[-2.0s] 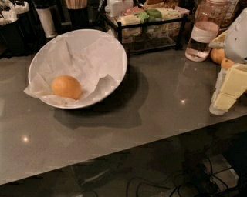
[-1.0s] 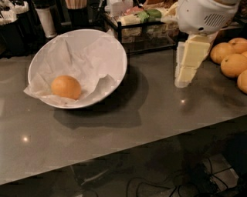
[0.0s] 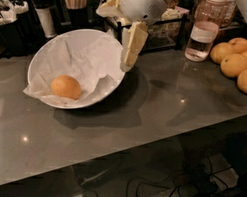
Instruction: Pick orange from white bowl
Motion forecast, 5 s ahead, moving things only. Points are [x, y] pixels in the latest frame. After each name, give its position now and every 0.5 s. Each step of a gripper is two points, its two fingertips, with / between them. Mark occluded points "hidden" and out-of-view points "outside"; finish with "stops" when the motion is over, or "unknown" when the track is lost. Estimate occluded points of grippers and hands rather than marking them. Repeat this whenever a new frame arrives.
robot gripper: [125, 70]/[98, 12] [102, 75]/[76, 20] [90, 86]/[68, 33] [89, 84]/[63, 34] [87, 82]/[59, 35] [85, 76]/[49, 31] [84, 78]/[46, 33] [83, 84]/[47, 39] [86, 93]/[52, 48] [86, 96]/[52, 51] [85, 95]/[49, 49]

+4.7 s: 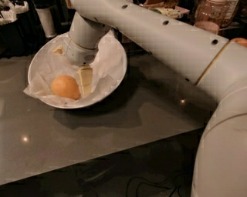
orange: [66, 88] [66, 88] [66, 88] [66, 88] [66, 88] [68, 85] [74, 78] stops
robot gripper: [86, 97]/[52, 52] [84, 95]/[48, 49] [83, 93]/[45, 47] [82, 96]/[43, 50] [80, 98]/[42, 53] [74, 96]/[46, 63] [64, 91]/[54, 75] [63, 88]/[56, 79] [62, 87]/[57, 80] [64, 89]/[56, 78] [70, 93]/[52, 72]

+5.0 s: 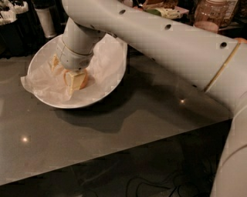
orange: [76, 77] [76, 77] [76, 77] [76, 77] [76, 77] [76, 76] [75, 76] [74, 76] [74, 76] [73, 78] [69, 79]
white paper liner: [76, 72] [76, 72] [76, 72] [76, 72] [76, 72] [76, 70] [76, 69] [75, 68] [75, 68] [73, 71] [69, 75]
robot gripper: [70, 93]/[52, 72] [75, 92]/[45, 56] [80, 92]/[47, 48] [85, 90]/[52, 44] [87, 89]/[53, 43] [87, 88]/[58, 49] [85, 89]/[61, 57] [82, 89]/[63, 62] [81, 89]/[64, 64] [78, 90]/[62, 67] [73, 91]/[57, 67]

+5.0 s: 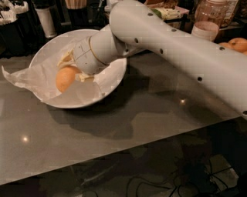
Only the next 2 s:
orange: [69, 79] [59, 73] [51, 63] [67, 51] [88, 53]
robot gripper: [73, 91]/[57, 67] [65, 89]/[46, 59] [57, 85]/[38, 47] [71, 74]/[52, 34] [94, 77]/[73, 36]

